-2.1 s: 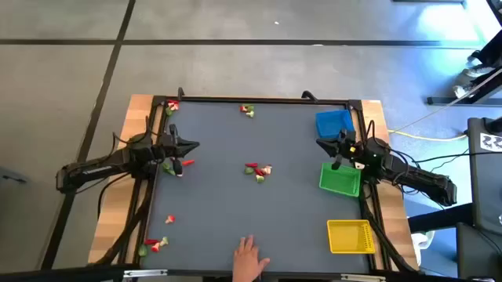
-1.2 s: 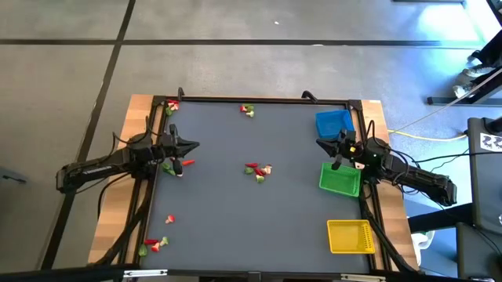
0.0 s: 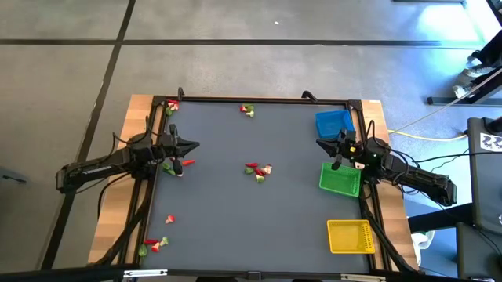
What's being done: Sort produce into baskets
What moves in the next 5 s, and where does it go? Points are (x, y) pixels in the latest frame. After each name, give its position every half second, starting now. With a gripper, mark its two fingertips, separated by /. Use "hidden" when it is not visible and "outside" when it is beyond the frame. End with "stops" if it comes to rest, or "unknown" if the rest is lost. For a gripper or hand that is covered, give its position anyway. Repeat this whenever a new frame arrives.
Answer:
robot's left gripper: (200, 145)/(200, 145) (196, 136)/(196, 137) (190, 123)/(190, 123) (195, 137)/(195, 137) (200, 137)/(200, 142) (215, 132)/(216, 139) (235, 142)/(236, 149) (251, 155)/(252, 162) (252, 161)/(253, 168) stops

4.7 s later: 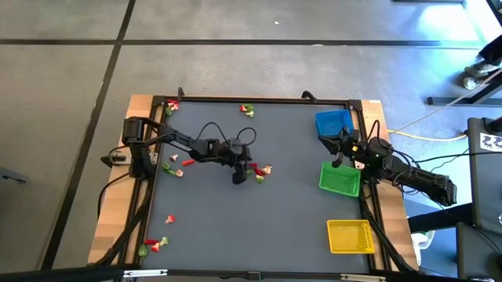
red chili pepper: (251, 164) (252, 164) (253, 164) (253, 163) (258, 157) (267, 146) (271, 149) stops
robot's left gripper: (252, 162)/(253, 169) (251, 166)/(252, 173) (250, 161)/(251, 167) (251, 164)/(251, 165) (256, 158)/(256, 159) (265, 147)/(266, 148) (269, 152)/(269, 153) stops
robot's right gripper: (318, 137)/(318, 137) (318, 137)/(318, 137) (318, 137)/(318, 137) (318, 137)/(318, 137) (318, 139)/(318, 139) (317, 145)/(317, 138) (307, 144)/(307, 136) (289, 151)/(287, 143) (270, 153)/(270, 146) stops

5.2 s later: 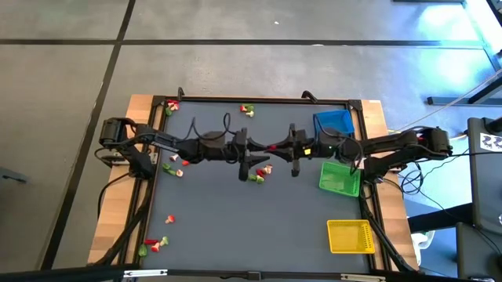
red chili pepper: (271, 147) (286, 134) hidden hidden hidden hidden hidden hidden hidden (325, 125) (325, 125)
robot's left gripper: (269, 150)/(269, 159) (262, 159)/(263, 166) stops
robot's right gripper: (268, 150)/(268, 148) (284, 134)/(285, 132) (313, 120)/(315, 118) (323, 118)/(324, 117) (324, 124)/(325, 123) (322, 125)/(327, 122) (303, 123)/(307, 120) (285, 144)/(286, 139) (272, 162)/(272, 157) (270, 170)/(270, 165) (268, 169)/(269, 164)

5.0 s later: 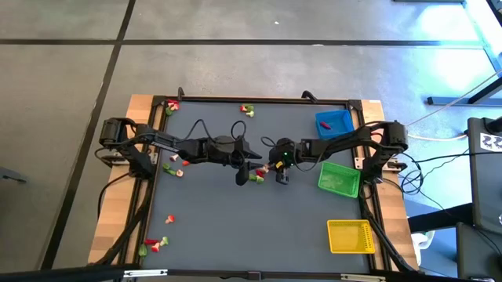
red and white mushroom: (267, 168) (267, 168) (282, 162) (310, 163) hidden hidden hidden hidden (331, 178) (328, 177) (326, 176)
robot's right gripper: (268, 169)/(269, 164) (269, 167)/(269, 166) (284, 161)/(284, 160) (312, 161)/(312, 160) (334, 165)/(334, 164) (332, 172)/(332, 171) (328, 173)/(329, 173) (326, 174)/(329, 172) (316, 167)/(318, 163) (287, 157)/(289, 153) (273, 167)/(275, 161)

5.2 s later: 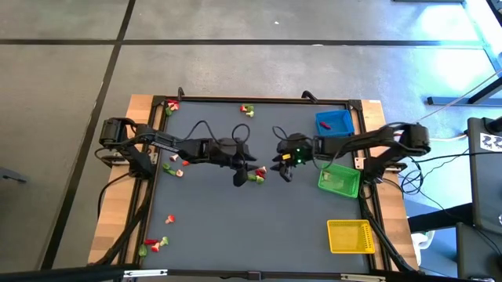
red and white mushroom: (262, 170) (262, 169) (262, 168) (262, 169) (262, 170) (261, 169) (264, 168) (267, 166) (299, 160) (326, 162) hidden
robot's right gripper: (270, 169)/(272, 161) (265, 170)/(266, 164) (263, 171)/(264, 165) (264, 170)/(264, 170) (264, 175)/(265, 169) (262, 170)/(263, 162) (261, 169)/(261, 166) (267, 165)/(267, 164) (299, 159)/(299, 158) (327, 165)/(327, 164) (329, 175)/(330, 174)

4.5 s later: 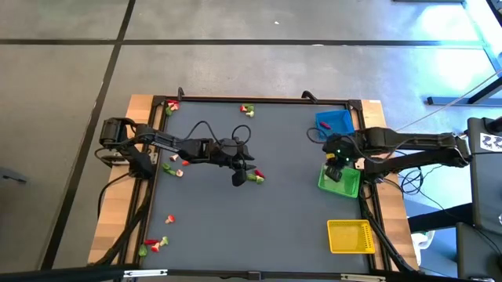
red and white mushroom: (326, 162) hidden hidden hidden hidden (323, 183) stops
red chili pepper: (260, 174) (260, 174) (260, 174) (260, 174) (260, 174) (260, 174) (260, 174) (260, 174) (261, 173) (262, 172) (284, 152)
robot's right gripper: (327, 165)/(327, 164) (329, 175)/(330, 174) (327, 180)/(328, 180) (324, 183)/(327, 180) (309, 174)/(311, 169) (283, 170)/(285, 164) (267, 176)/(269, 169) (259, 176)/(261, 170) (260, 176)/(261, 172) (262, 172)/(263, 170) (281, 158)/(281, 157)

